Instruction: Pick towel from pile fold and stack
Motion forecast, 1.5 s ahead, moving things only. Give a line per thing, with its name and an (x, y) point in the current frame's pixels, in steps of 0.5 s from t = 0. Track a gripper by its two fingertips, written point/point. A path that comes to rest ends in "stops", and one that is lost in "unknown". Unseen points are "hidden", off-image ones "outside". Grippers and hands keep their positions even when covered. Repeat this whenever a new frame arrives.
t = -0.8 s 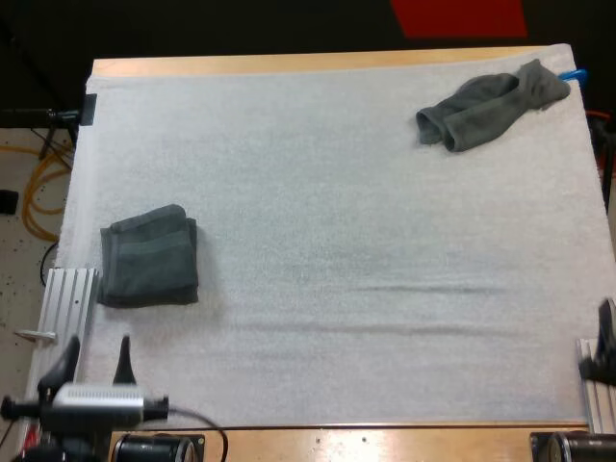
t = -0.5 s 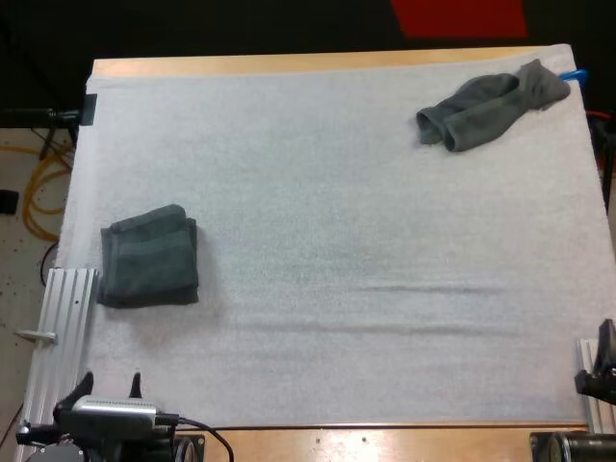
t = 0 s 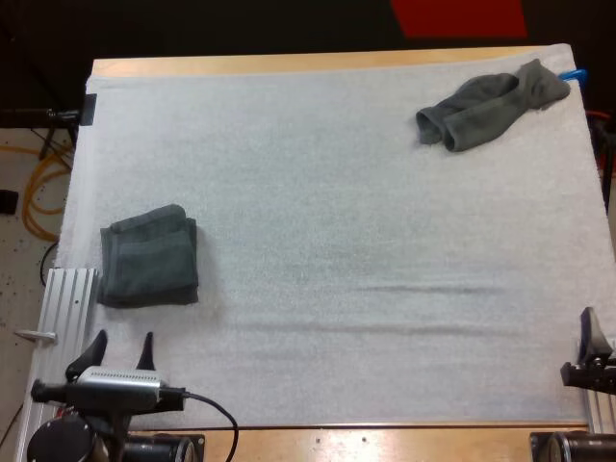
robot's left gripper: (105, 340)/(147, 340) (130, 332)/(169, 334) stops
robot's right gripper: (587, 318)/outside (570, 328)/outside stops

